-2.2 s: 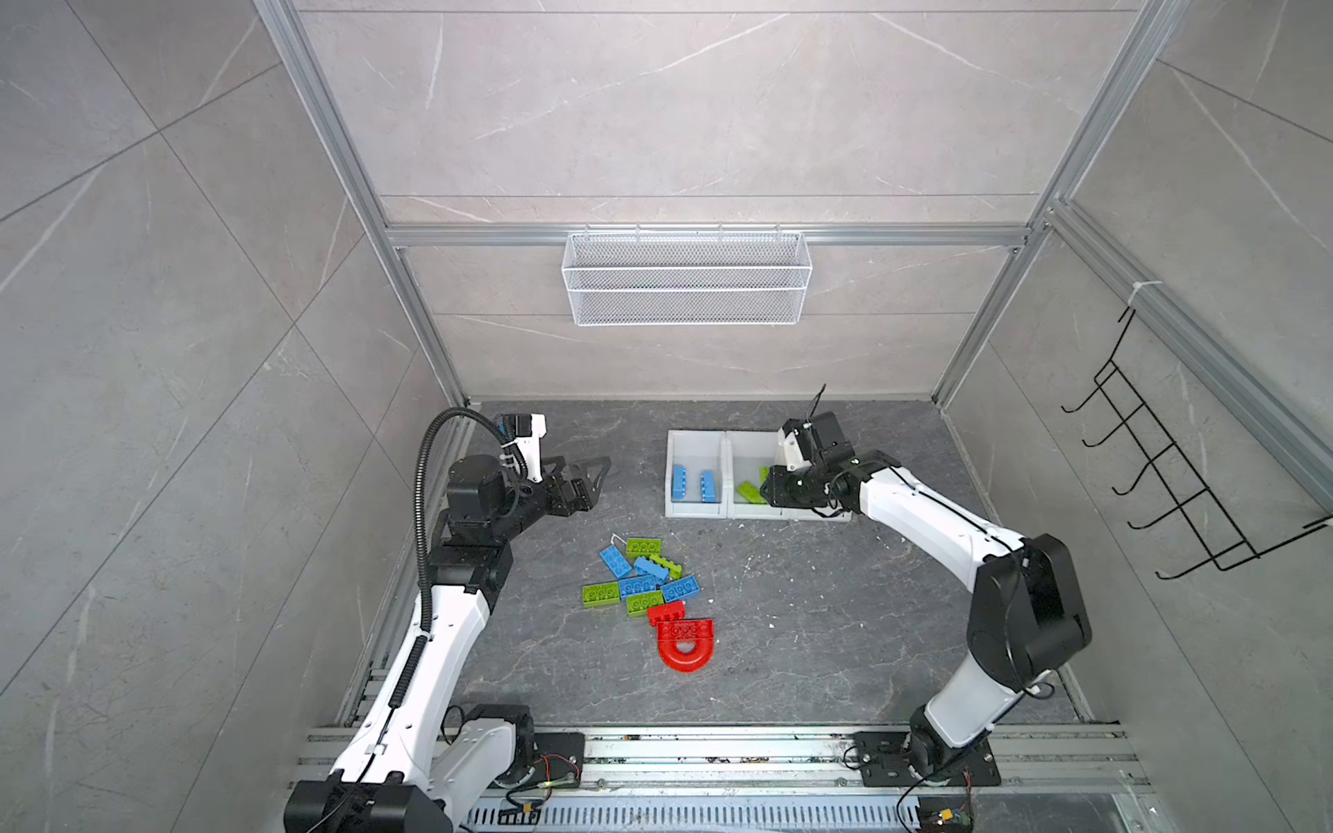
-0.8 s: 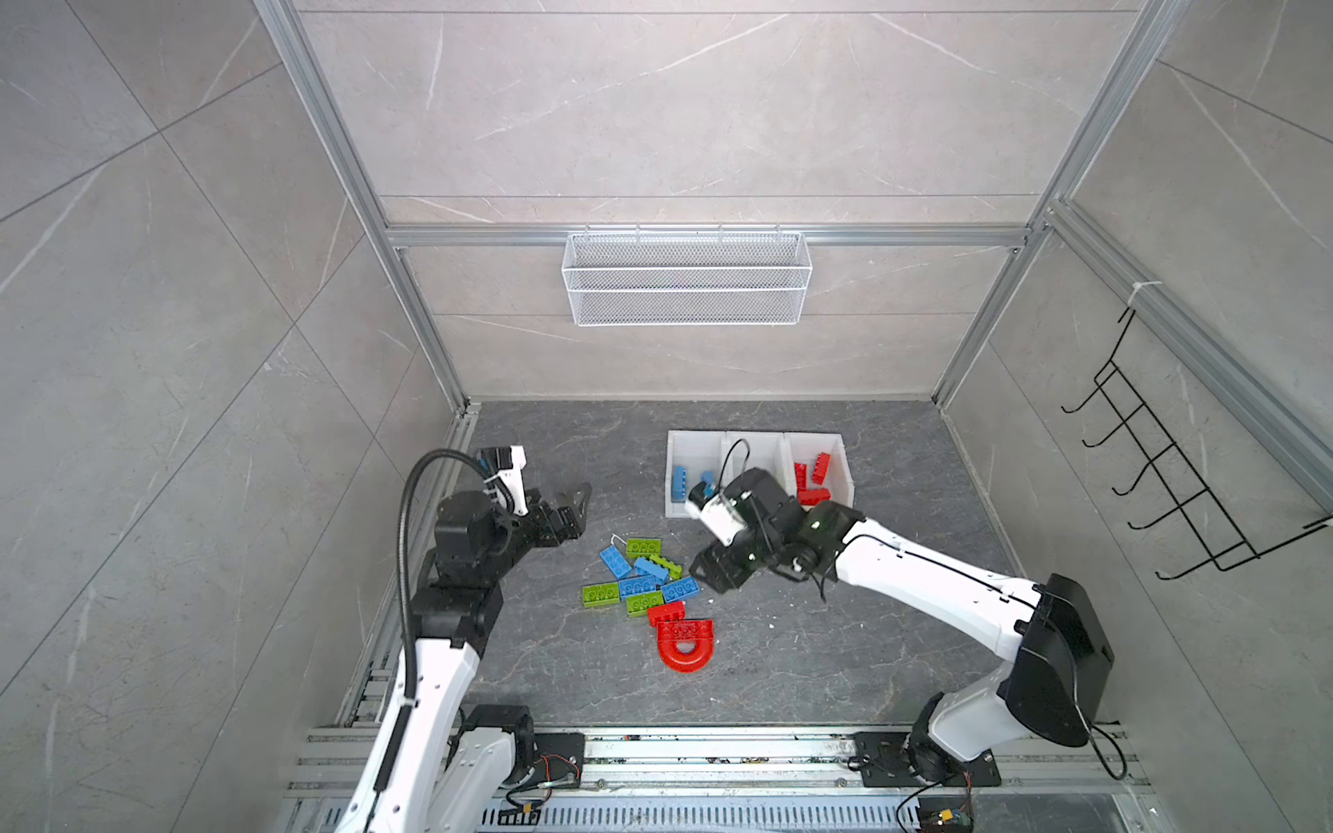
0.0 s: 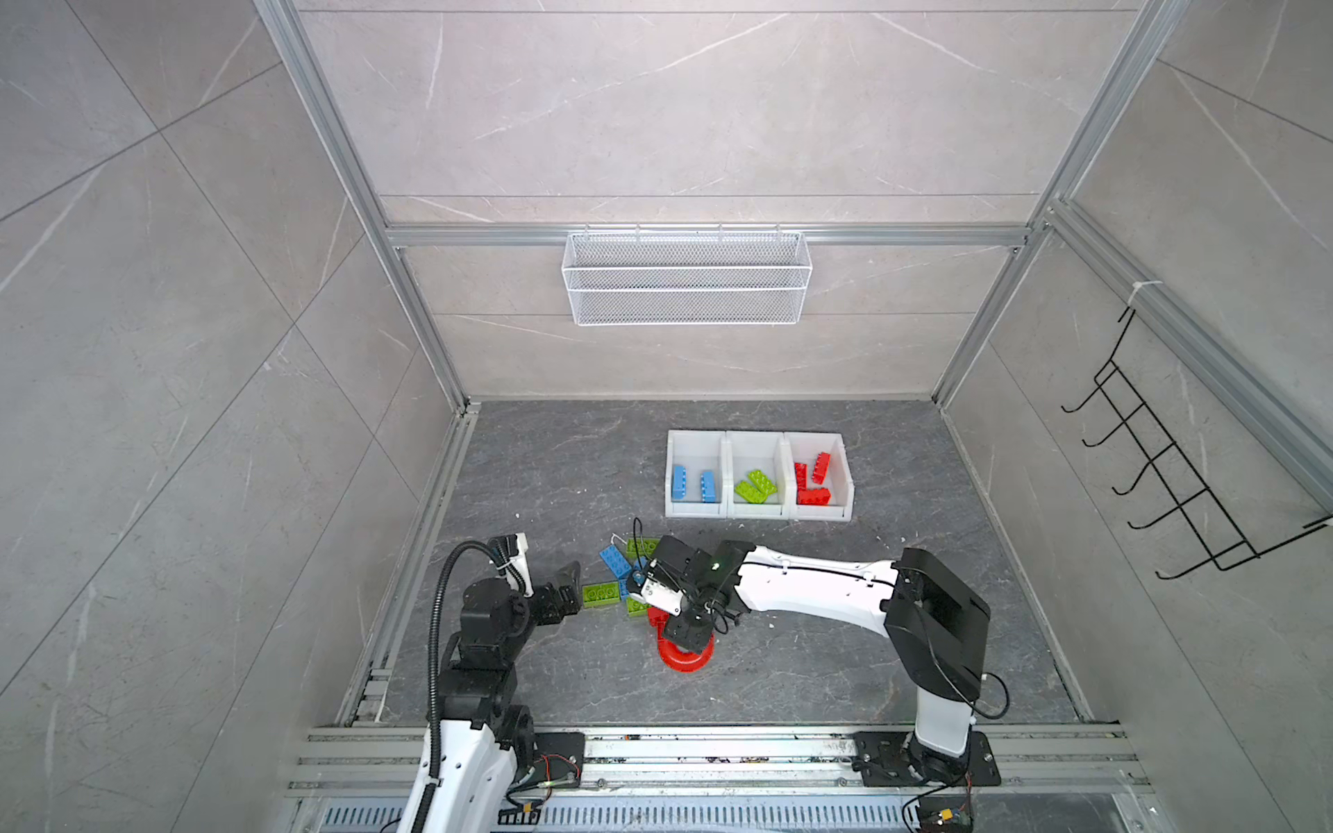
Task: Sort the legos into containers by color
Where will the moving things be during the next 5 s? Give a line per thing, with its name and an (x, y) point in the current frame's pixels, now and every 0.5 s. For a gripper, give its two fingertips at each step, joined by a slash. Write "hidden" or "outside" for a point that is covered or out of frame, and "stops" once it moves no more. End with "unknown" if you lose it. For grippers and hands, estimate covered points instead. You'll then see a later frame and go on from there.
red arch lego: (685, 643) (685, 643) (683, 648) (722, 579) (793, 485) (828, 461) (824, 466) (819, 483) stops
right gripper: (681, 648)/(666, 633) (683, 652)/(669, 637) (687, 654)/(673, 639) (729, 587)/(717, 574) (795, 493)/(793, 479) (831, 466)/(829, 452) (828, 466)/(827, 451) (803, 484)/(799, 468) (715, 571)/(703, 553) (681, 631)/(669, 606) (662, 633)/(650, 604)

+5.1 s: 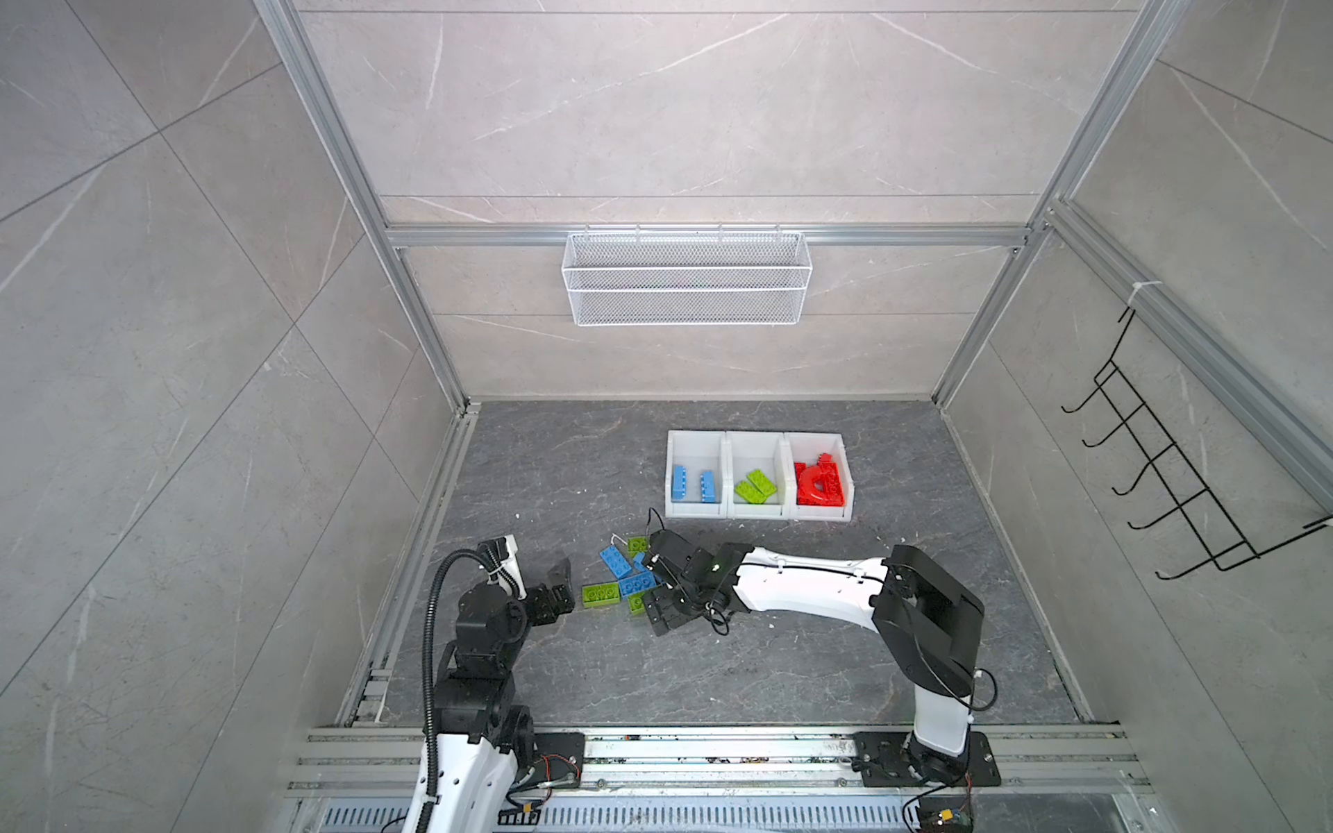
right gripper: (658, 633)/(646, 604) (667, 632)/(656, 607) (676, 631)/(665, 609) (700, 594)/(692, 575) (794, 500)/(789, 483) (816, 477)/(814, 458) (789, 488)/(785, 471) (752, 519)/(746, 501) (693, 601)/(681, 582) (691, 596)/(680, 577) (699, 588)/(687, 568)

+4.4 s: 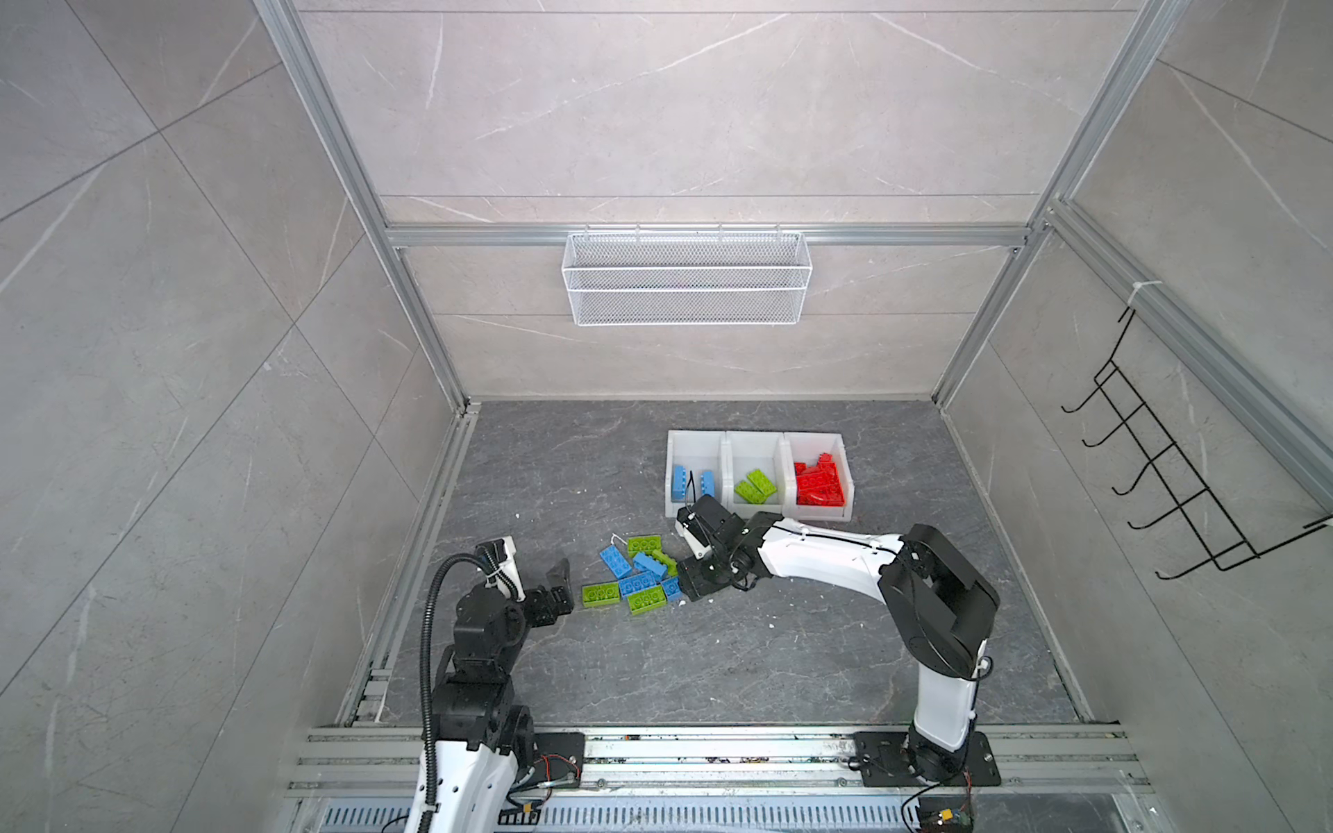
blue lego brick: (681, 585) (687, 584) (689, 583) hidden hidden hidden hidden (709, 533) (697, 471) stops
right gripper: (689, 598)/(679, 579) (698, 590)/(686, 569) (693, 591)/(682, 571) (682, 601)/(671, 581) (692, 599)/(681, 581) (696, 594)/(685, 575) (706, 574)/(696, 557) (716, 551)/(705, 535) (701, 489)/(695, 472) (692, 484)/(687, 465) (700, 525)/(689, 508)

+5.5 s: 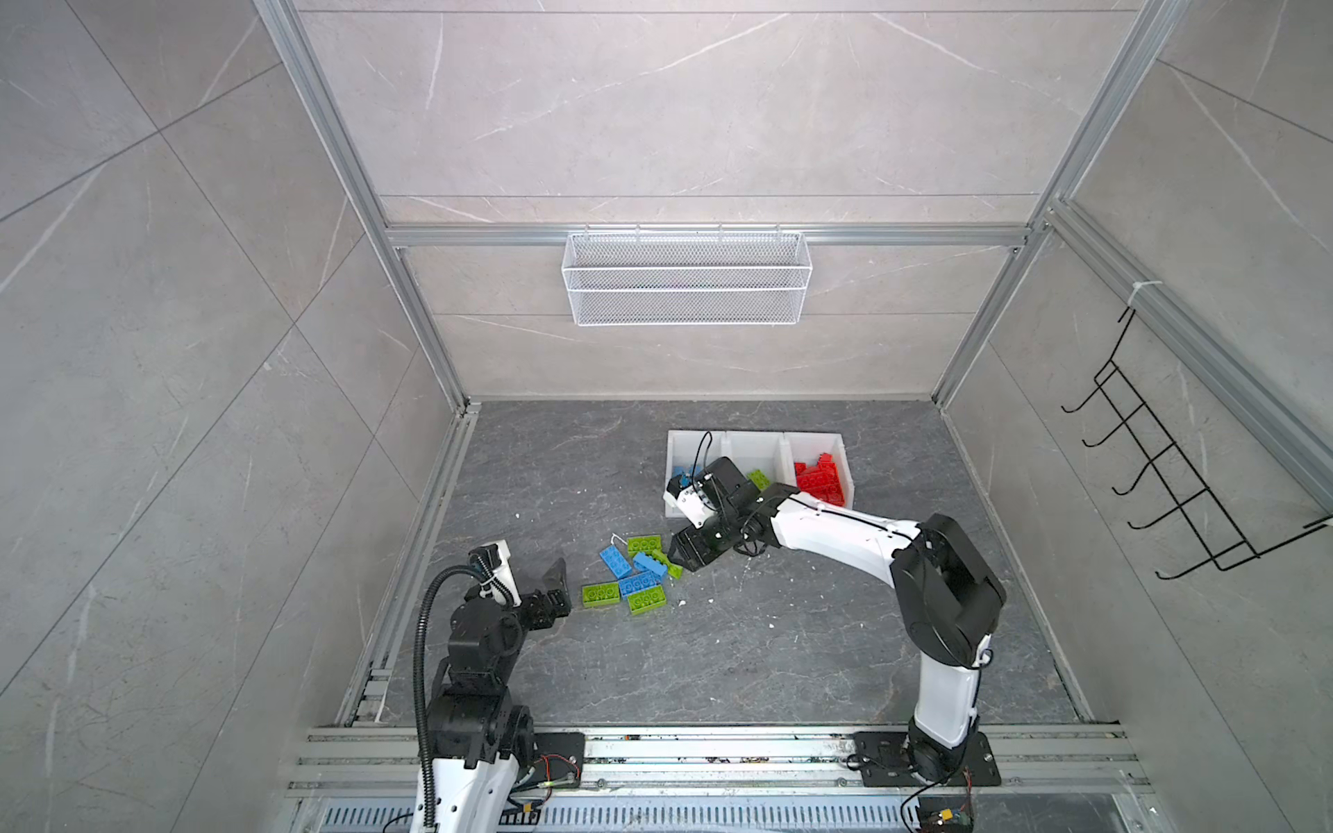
green lego brick: (666, 564) (666, 564) (669, 560) (681, 581) (681, 581) (689, 583) (700, 584) (706, 587) hidden hidden hidden
right gripper: (683, 569)/(669, 552) (671, 560)/(656, 546) (673, 556)/(660, 544) (706, 560)/(692, 546) (690, 586)/(678, 568) (693, 593)/(681, 574) (699, 595)/(689, 576) (696, 600)/(684, 580) (699, 598)/(688, 578) (724, 551)/(717, 534) (753, 489)/(749, 474)

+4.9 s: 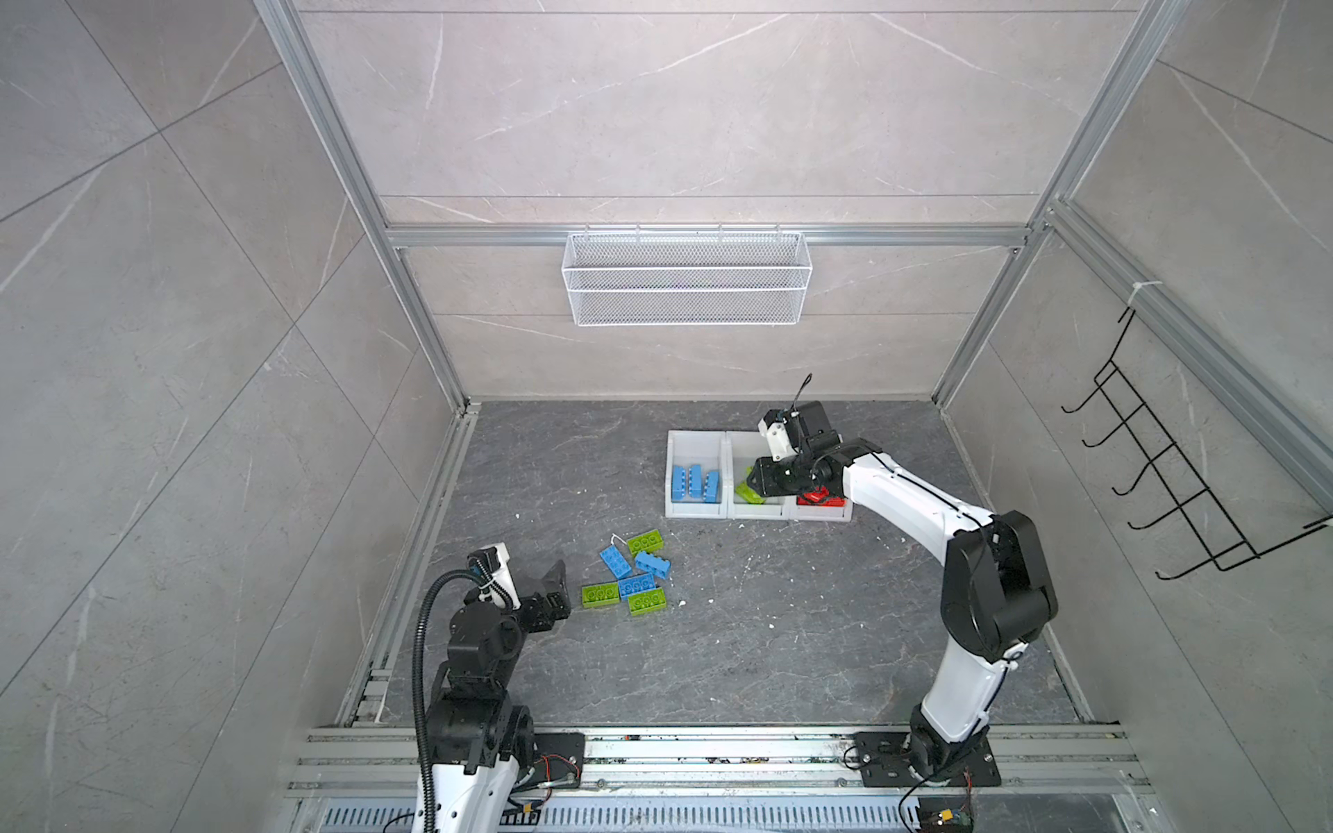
blue lego brick: (652, 562) (652, 562) (652, 562) (652, 562) (652, 562) (648, 558) (666, 561) (680, 528) (693, 472) (694, 470) (693, 482)
right gripper: (754, 491)/(750, 477) (748, 481)/(746, 464) (748, 508)/(737, 491) (679, 583)/(662, 566) (660, 579)/(646, 562) (664, 577)/(650, 558) (684, 586)/(669, 567) (694, 555)/(682, 537) (697, 497)/(690, 480) stops

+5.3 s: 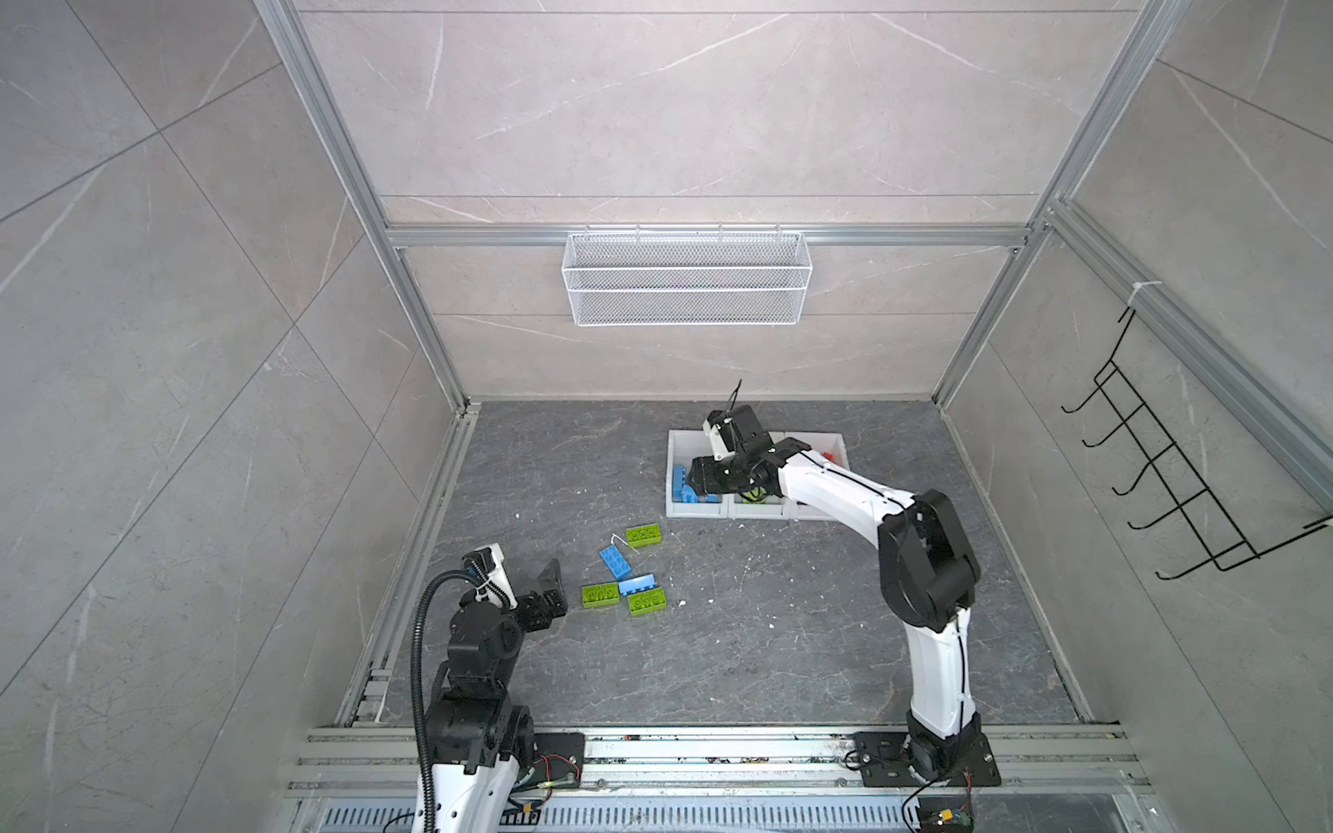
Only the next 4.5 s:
blue lego brick: (637, 583) (637, 583) hidden hidden hidden hidden hidden hidden hidden (689, 478)
right gripper: (694, 491)/(687, 475) (655, 572)/(644, 550) (629, 604)/(616, 580) (639, 602)/(626, 579) (647, 597)/(634, 575) (646, 594)/(633, 574) (653, 595)/(640, 576) (678, 535)/(668, 518) (689, 489)/(681, 471) (692, 485)/(686, 466)

